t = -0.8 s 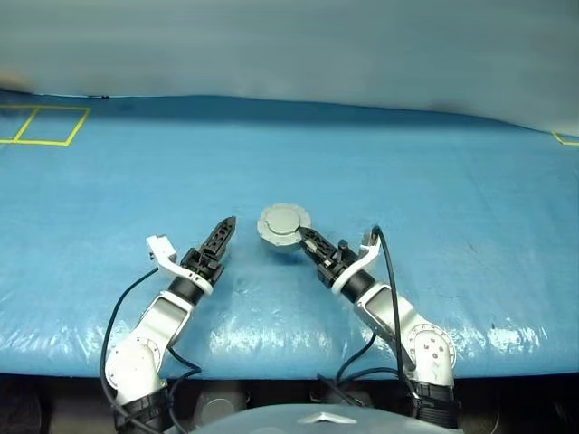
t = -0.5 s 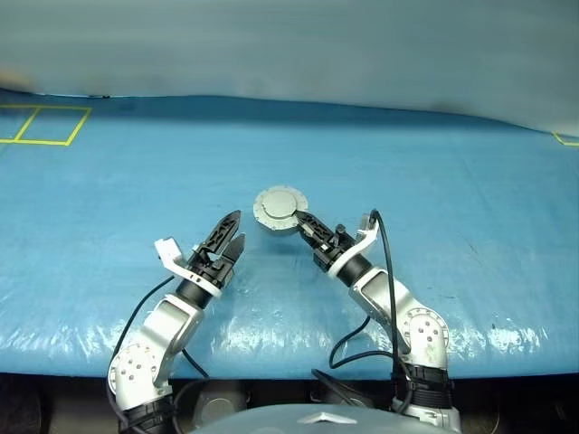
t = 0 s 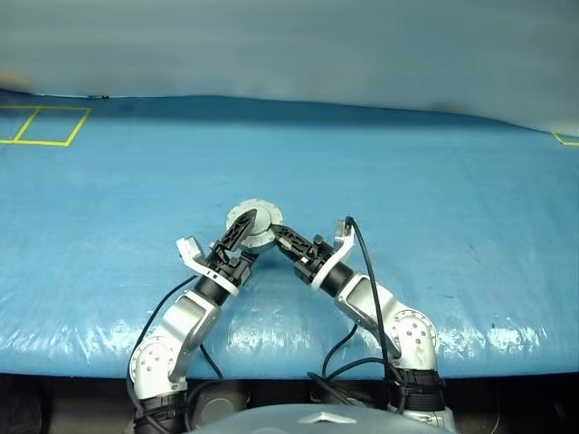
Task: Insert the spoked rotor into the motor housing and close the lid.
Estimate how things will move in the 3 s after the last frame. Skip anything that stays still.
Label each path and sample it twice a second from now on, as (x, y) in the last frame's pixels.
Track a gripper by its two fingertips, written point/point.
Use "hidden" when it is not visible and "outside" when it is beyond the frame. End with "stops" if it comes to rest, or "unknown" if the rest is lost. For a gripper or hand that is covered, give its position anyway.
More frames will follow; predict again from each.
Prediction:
gray round motor housing: (254, 225) (258, 226) (246, 211) (243, 174) (241, 179) (238, 184) (234, 191)
left gripper: (255, 209)/(261, 244) (253, 213)/(253, 234) (243, 201)/(242, 220) (241, 160)/(241, 179) (242, 168)/(241, 184) (244, 176)/(242, 190) (240, 240)/(236, 248)
right gripper: (271, 225)/(274, 238) (273, 227)/(277, 238) (275, 248)/(301, 238) (286, 262)/(320, 240) (289, 263)/(323, 242) (291, 263)/(326, 245) (288, 268)/(321, 248)

